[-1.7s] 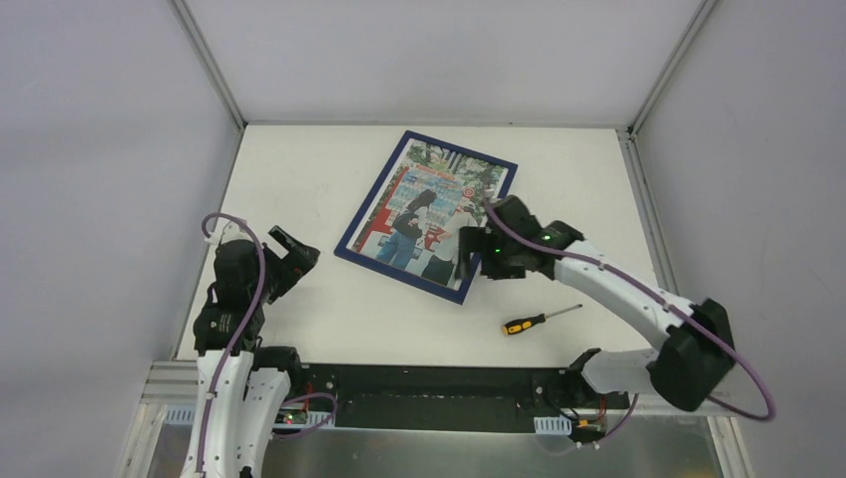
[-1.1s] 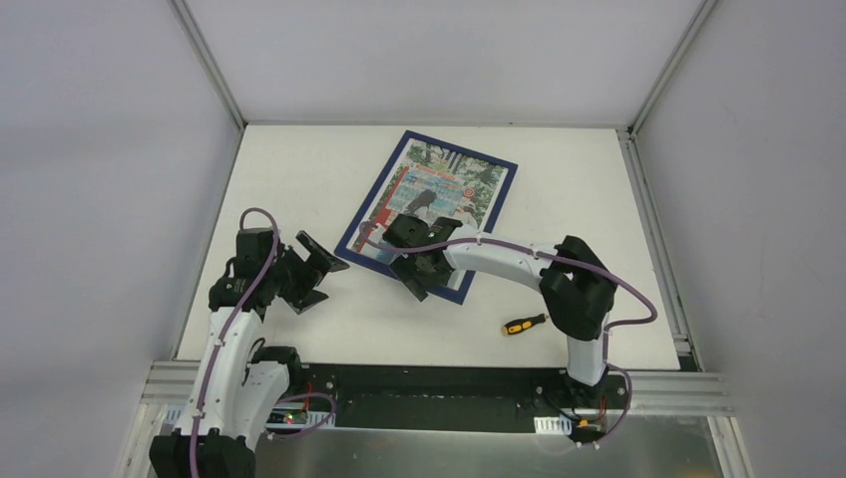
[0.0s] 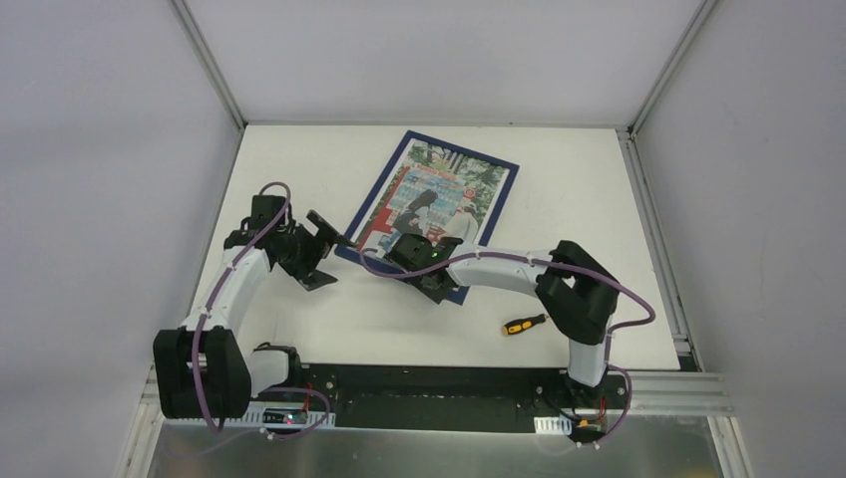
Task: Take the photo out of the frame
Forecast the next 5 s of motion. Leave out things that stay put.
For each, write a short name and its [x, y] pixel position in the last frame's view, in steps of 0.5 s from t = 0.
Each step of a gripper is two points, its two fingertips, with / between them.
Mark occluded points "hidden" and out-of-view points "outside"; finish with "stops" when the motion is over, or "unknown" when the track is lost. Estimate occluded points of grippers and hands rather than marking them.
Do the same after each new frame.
blue picture frame with photo: [430, 211] [433, 215] [436, 217] [439, 220] [445, 224] [459, 228] [463, 226] [473, 230] [479, 236] [475, 228] [451, 217]
robot's left gripper: [336, 276]/[354, 243] [348, 256]/[357, 221] [352, 252]/[355, 219] [316, 220]/[340, 193] [343, 229]/[361, 205] [379, 217]/[384, 207] [382, 209]/[385, 202] [393, 212]/[398, 200] [400, 223]/[406, 210] [404, 216]/[405, 215] [370, 205]/[373, 203]
robot's right gripper: [439, 294]/[444, 287] [437, 291]/[442, 284] [437, 295]/[442, 289] [438, 296]/[443, 290] [445, 303]/[449, 298] [448, 306]/[453, 301] [449, 306]/[453, 301] [458, 312]/[463, 307] [468, 319]/[473, 313] [474, 319]/[478, 314] [444, 293]/[465, 273]

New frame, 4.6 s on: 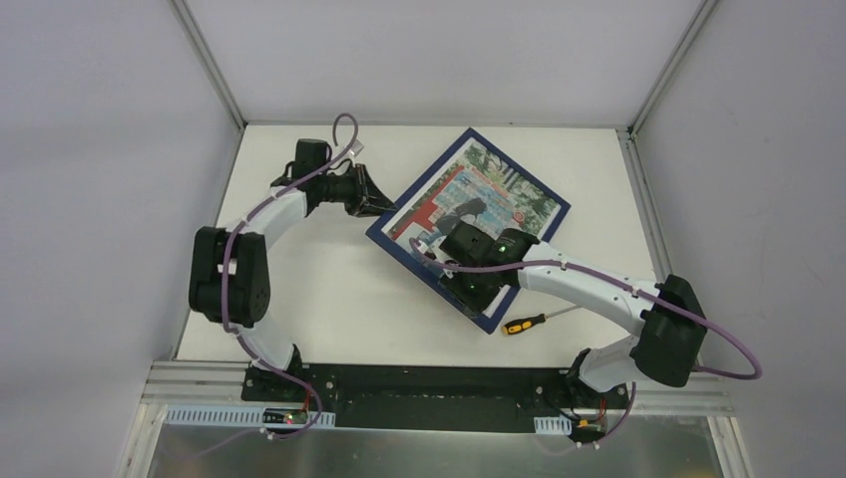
blue picture frame with photo: [473, 224] [443, 214] [431, 212] [428, 210] [431, 211] [434, 212] [437, 214] [430, 207] [383, 197] [355, 187] [375, 187]
robot's left gripper: [395, 208]/[397, 206] [367, 206]/[370, 204] [359, 208]/[363, 206] [357, 216]/[361, 213] [358, 218]/[361, 215] [359, 224]/[371, 211] [376, 223]/[390, 209] [380, 204]/[385, 201] [340, 191]/[347, 188] [334, 169]/[344, 169] [387, 175]/[396, 177]
robot's right gripper: [468, 314]/[475, 305] [441, 289]/[467, 268] [422, 288]/[458, 269] [384, 280]/[417, 258] [395, 266]/[407, 257] [406, 271]/[412, 264] [411, 273]/[416, 266] [398, 285]/[423, 257] [424, 299]/[458, 267] [463, 299]/[502, 285] [485, 258]/[518, 274]

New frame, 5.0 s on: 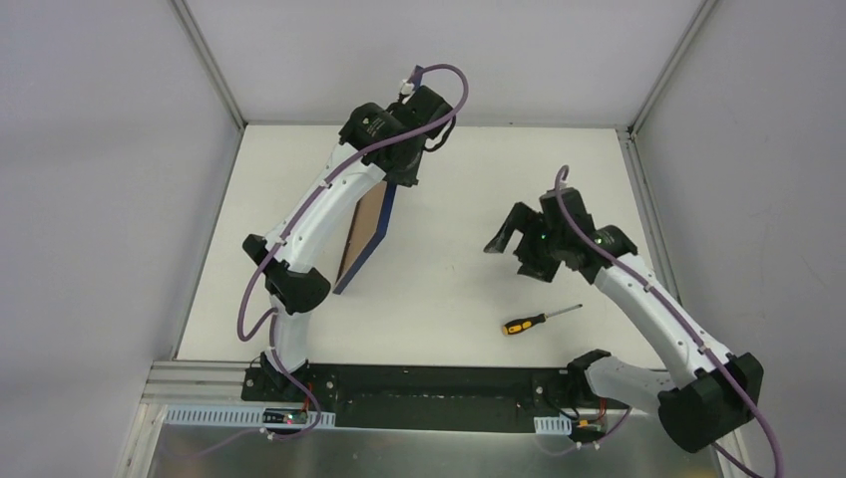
blue picture frame with photo: [377, 188] [386, 191] [391, 194] [396, 199] [401, 208] [403, 213] stops
yellow and black screwdriver: [535, 321] [535, 321] [535, 321] [535, 321] [535, 321] [535, 321] [535, 321] [535, 321] [532, 316] [484, 298] [455, 296]
robot's left gripper: [390, 176]/[398, 179] [415, 191]/[424, 193] [421, 197]/[430, 200] [423, 211]/[443, 216] [387, 221]/[415, 224] [368, 245]/[394, 246] [386, 244]/[412, 242] [384, 267]/[408, 257] [385, 270]/[412, 259] [420, 238]/[440, 220] [440, 232]/[457, 209]
robot's right gripper: [486, 249]/[518, 269] [469, 134]/[488, 168] [432, 141]/[454, 168] [437, 170]/[441, 174] [457, 192]/[461, 197] [459, 197]/[473, 209] [510, 254]/[543, 272] [524, 309]/[549, 336] [522, 320]/[528, 326] [480, 303]/[485, 304] [451, 302]/[456, 302]

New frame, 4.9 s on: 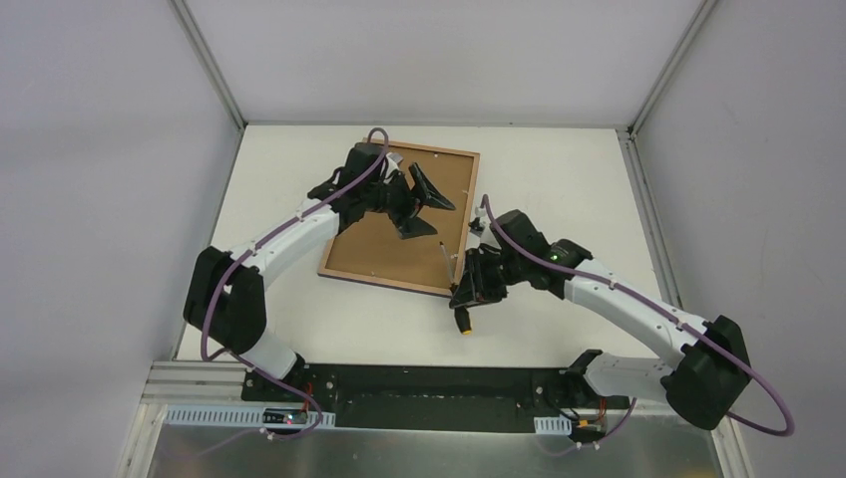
yellow and black screwdriver: [456, 297] [451, 291] [451, 280] [451, 269] [453, 253] [455, 244] [456, 241] [470, 257] [471, 255] [471, 262] [467, 254]
robot's left gripper: [439, 228]/[455, 206] [435, 236]/[453, 213] [422, 240]/[442, 218] [446, 239]/[447, 238] [447, 228]/[448, 226] [443, 222]/[444, 220] [441, 223]/[442, 217] [360, 242]/[380, 221] [322, 251]/[349, 242] [322, 255]/[348, 249] [325, 254]/[339, 251]
robot's right gripper: [452, 305]/[457, 306] [446, 297]/[452, 297] [450, 285]/[456, 285] [437, 278]/[446, 277] [441, 264]/[477, 271] [449, 240]/[467, 251] [446, 237]/[455, 243] [465, 268]/[477, 270] [465, 262]/[477, 260] [469, 271]/[481, 266] [463, 261]/[475, 256]

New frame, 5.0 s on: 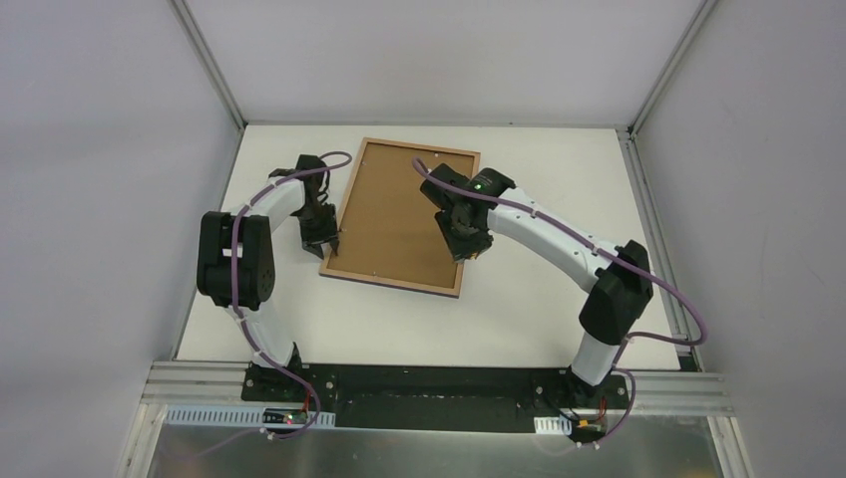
blue picture frame with photo: [406, 215] [406, 215] [406, 215] [407, 215] [407, 215] [407, 215] [415, 219] [437, 229] [453, 239] stops
yellow and black screwdriver: [467, 254] [467, 251] [463, 242] [468, 234] [458, 247] [455, 259] [451, 263] [437, 273] [421, 268] [409, 257] [405, 259]
robot's left gripper: [326, 254]/[338, 252] [326, 255]/[336, 253] [327, 255]/[337, 253] [330, 255]/[350, 248] [331, 264]/[357, 241] [348, 277]/[357, 255] [351, 287]/[356, 275] [352, 271]/[357, 266] [365, 258]/[369, 254] stops
robot's right gripper: [463, 260]/[474, 255] [466, 257]/[477, 252] [463, 246]/[474, 241] [467, 234]/[479, 229] [454, 255]/[466, 251] [447, 268]/[459, 264] [444, 268]/[455, 265] [430, 283]/[441, 279] [411, 276]/[422, 270] [402, 265]/[413, 259] [402, 269]/[411, 262]

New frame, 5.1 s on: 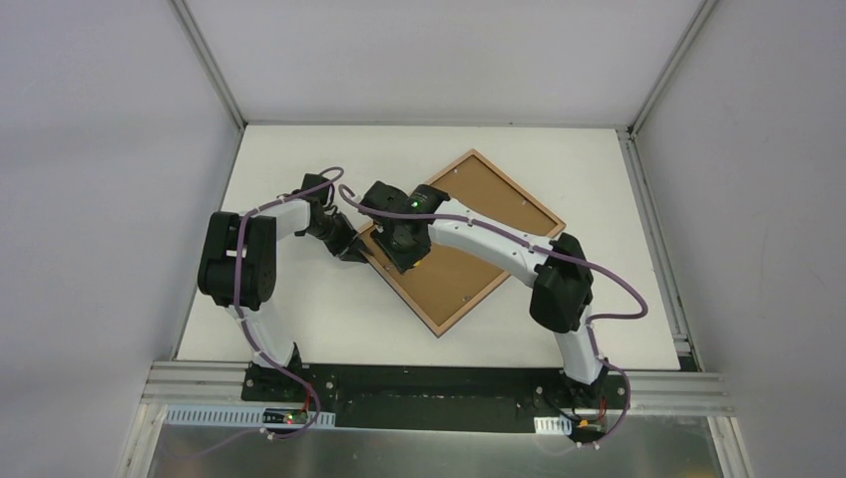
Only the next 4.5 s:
yellow and black screwdriver: [404, 261] [411, 277] [421, 276] [445, 273] [434, 284] [426, 284] [423, 276] [420, 268] stops
robot's left gripper: [368, 258]/[372, 253] [368, 258]/[372, 254] [368, 258]/[373, 253] [371, 235]/[388, 223] [420, 263]/[430, 267] [422, 282]/[424, 284] [422, 284]/[423, 285] [423, 264]/[425, 265] stops
robot's right gripper: [403, 272]/[412, 264] [418, 293]/[426, 284] [428, 288]/[437, 281] [440, 284]/[450, 283] [428, 299]/[434, 302] [423, 295]/[427, 301] [420, 284]/[424, 290] [425, 255]/[436, 277] [420, 248]/[425, 260] [419, 251]/[423, 260]

